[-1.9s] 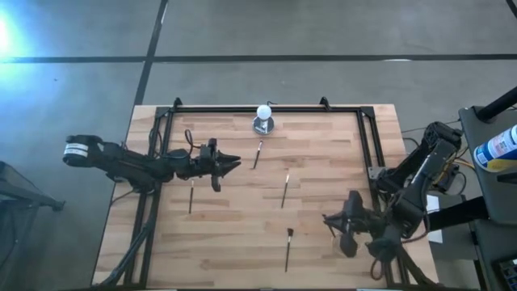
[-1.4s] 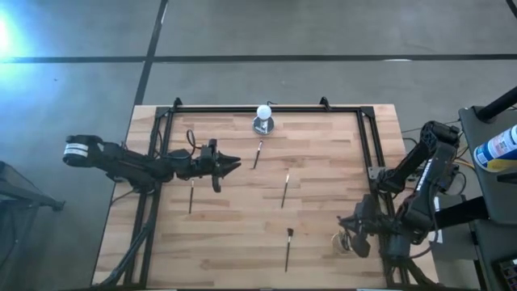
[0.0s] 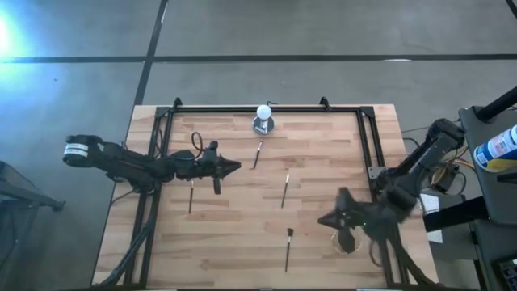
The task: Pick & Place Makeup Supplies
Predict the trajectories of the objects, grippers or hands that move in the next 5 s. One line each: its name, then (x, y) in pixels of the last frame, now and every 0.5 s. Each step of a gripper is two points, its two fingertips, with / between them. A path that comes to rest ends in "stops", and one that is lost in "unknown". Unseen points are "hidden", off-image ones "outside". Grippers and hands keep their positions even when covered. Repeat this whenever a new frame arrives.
thin black and silver makeup brush: (191, 196) (191, 196) (191, 196) (191, 196) (189, 192) (191, 199) (194, 205) (195, 206) (197, 206) (209, 201) (245, 182)
robot's left gripper: (241, 163)/(241, 164) (239, 166)/(239, 166) (222, 165)/(223, 166) (191, 177)/(195, 178) (193, 178)/(196, 179) (199, 180)/(202, 181) (211, 186)/(214, 188) (211, 194)/(215, 197) (208, 197)/(209, 198) (216, 185)/(216, 185) (251, 167)/(251, 167)
robot's right gripper: (318, 222)/(318, 222) (284, 187)/(284, 187) (275, 167)/(275, 167) (273, 169)/(273, 169) (274, 170)/(274, 170) (274, 170)/(274, 170) (274, 170)/(274, 170) (274, 170)/(274, 170) (274, 170)/(274, 170) (274, 169)/(274, 169) (267, 177)/(267, 176)

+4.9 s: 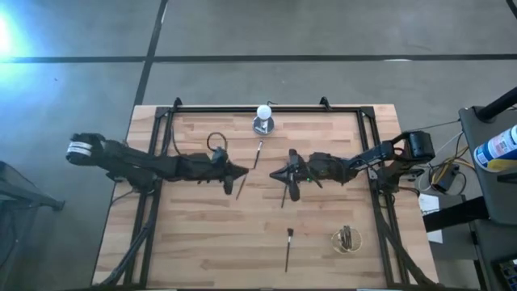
thin black and silver makeup brush: (242, 184) (258, 175) (258, 174) (279, 179) (316, 210) (340, 230) (345, 232) (350, 235) stops
robot's left gripper: (247, 170)/(247, 170) (260, 164)/(260, 164) (260, 163)/(260, 163) (256, 159)/(256, 162) (254, 161)/(254, 164) (254, 162)/(254, 165) (252, 163)/(253, 166) (241, 161)/(241, 161) (238, 162)/(238, 162) stops
robot's right gripper: (270, 175)/(270, 175) (259, 174)/(260, 168) (255, 170)/(255, 168) (274, 176)/(274, 175) (313, 207)/(313, 207) (336, 223)/(336, 223) (338, 228)/(338, 225) (325, 204)/(328, 199) (295, 183)/(296, 183) (286, 180)/(290, 179) (283, 179)/(286, 178)

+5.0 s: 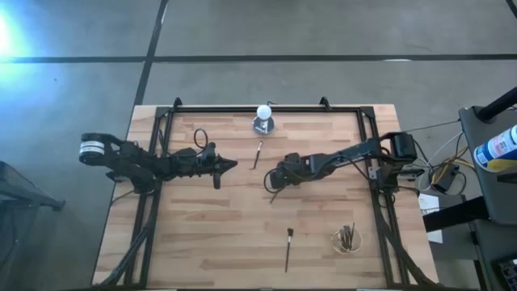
thin black and silver makeup brush: (279, 189) (287, 189) (288, 188) (292, 187) (293, 188) (317, 199) (334, 219) (344, 233) (346, 237) hidden hidden
robot's left gripper: (238, 163)/(238, 163) (238, 163)/(238, 163) (238, 164)/(238, 164) (238, 164)/(238, 164) (238, 164)/(238, 164) (237, 165)/(237, 165) (237, 164)/(237, 164) (237, 164)/(237, 164) (237, 164)/(237, 165) (245, 160)/(248, 163) (252, 162)/(256, 166)
robot's right gripper: (283, 179)/(286, 178) (283, 177)/(284, 177) (285, 177)/(286, 177) (286, 175)/(287, 175) (284, 178)/(285, 178) (307, 187)/(307, 187) (334, 214)/(334, 214) (339, 227)/(339, 227) (349, 236)/(350, 233) (331, 216)/(331, 215) (313, 198)/(313, 198)

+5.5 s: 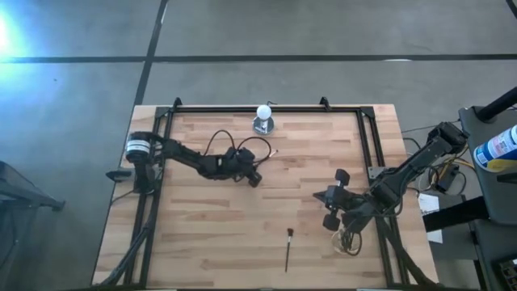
small dark-tipped makeup brush: (266, 158) (265, 154) (264, 149) (264, 145) (270, 145) (275, 145) (294, 166) (322, 201) (345, 230) (347, 235) hidden
robot's left gripper: (254, 162)/(257, 166) (253, 168)/(254, 169) (252, 165)/(252, 165) (253, 155)/(254, 155) (254, 155)/(254, 155) (254, 156)/(256, 158) (251, 162)/(253, 166) (252, 164)/(253, 167) (252, 165)/(253, 167) (252, 165)/(253, 167) (243, 169)/(243, 169)
robot's right gripper: (313, 196)/(313, 195) (312, 195)/(312, 195) (296, 187)/(296, 187) (277, 152)/(279, 149) (267, 138)/(270, 135) (270, 135)/(270, 135) (297, 149)/(297, 149) (314, 197)/(315, 197) (341, 223)/(341, 223) (344, 223)/(345, 222) (342, 226)/(346, 219)

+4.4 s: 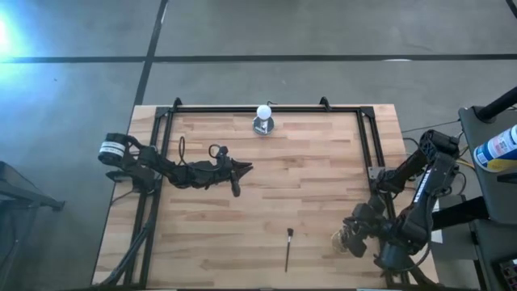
wide-headed black makeup brush: (288, 250) (288, 250) (288, 250) (288, 250) (288, 250) (295, 241) (295, 236) (294, 231) (294, 225) (294, 219) (316, 222)
robot's left gripper: (252, 165)/(253, 167) (245, 167)/(245, 168) (241, 175)/(241, 175) (241, 178)/(241, 178) stops
robot's right gripper: (344, 221)/(344, 221) (347, 229)/(351, 222) (301, 221)/(301, 221) (289, 238)/(293, 236) (290, 237)/(296, 235) (287, 227)/(288, 227) (284, 220)/(285, 220) (286, 229)/(289, 227) (286, 228)/(288, 226) (285, 214)/(286, 214) (308, 207)/(308, 207)

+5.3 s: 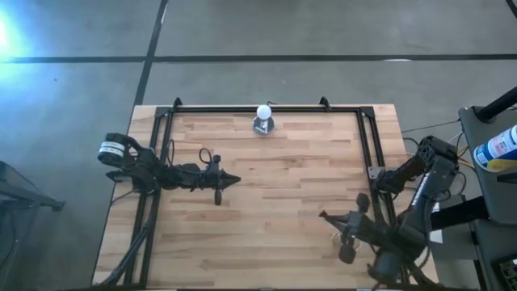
wide-headed black makeup brush: (332, 225) (343, 231) (343, 233) stops
robot's left gripper: (241, 179)/(241, 179) (241, 179)/(241, 179) (241, 179)/(241, 179) (235, 177)/(235, 177) (227, 174)/(227, 174) (226, 173)/(226, 173) (226, 169)/(226, 169) (223, 161)/(223, 161) (219, 166)/(219, 166) (211, 162)/(211, 162) (202, 154)/(202, 154)
robot's right gripper: (325, 217)/(325, 217) (339, 225)/(339, 225) (339, 230)/(340, 227) (345, 234)/(345, 231) (334, 222)/(334, 222) (338, 227)/(338, 227) (318, 208)/(318, 208) (309, 167)/(309, 167) (317, 163)/(317, 163) (322, 159)/(322, 159) (328, 147)/(328, 146)

